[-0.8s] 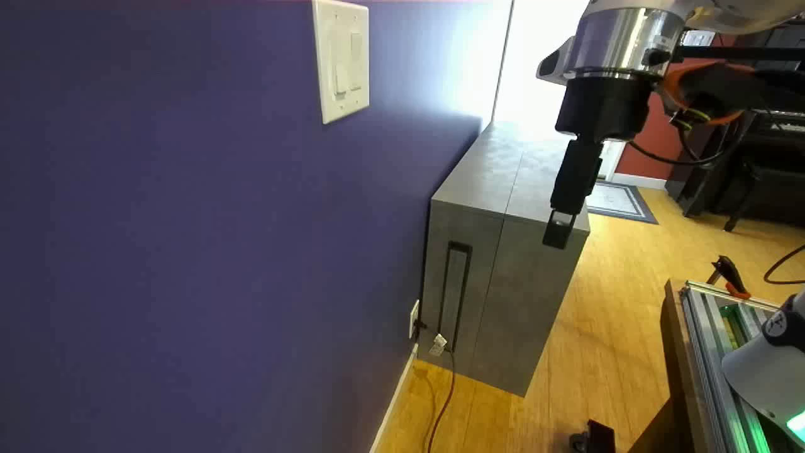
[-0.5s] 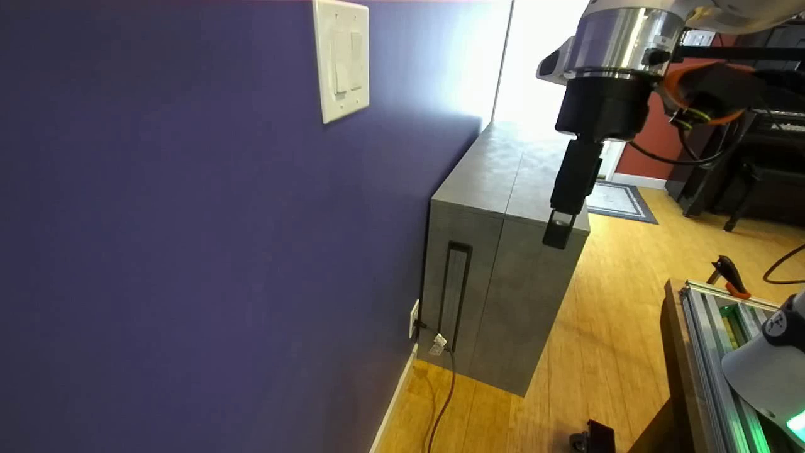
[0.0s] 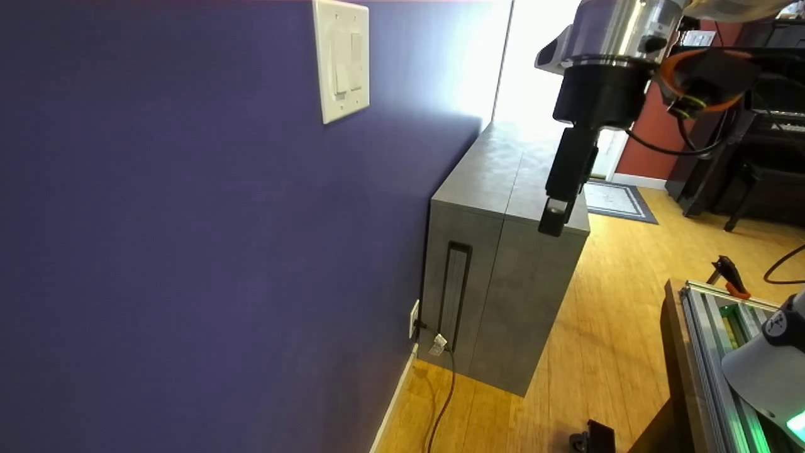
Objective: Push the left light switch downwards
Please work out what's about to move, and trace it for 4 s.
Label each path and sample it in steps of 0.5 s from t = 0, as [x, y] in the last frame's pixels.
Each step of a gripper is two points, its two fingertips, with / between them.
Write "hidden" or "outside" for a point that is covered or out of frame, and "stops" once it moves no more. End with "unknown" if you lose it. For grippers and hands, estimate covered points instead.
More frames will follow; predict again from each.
gripper: [558, 222]/[549, 235] [545, 150]/[531, 142] [494, 90]/[479, 69] [423, 62]/[421, 60] [377, 75]/[377, 74] [355, 78]/[354, 78] [344, 84]/[344, 83] [373, 115]/[372, 115] [519, 113]/[503, 111]

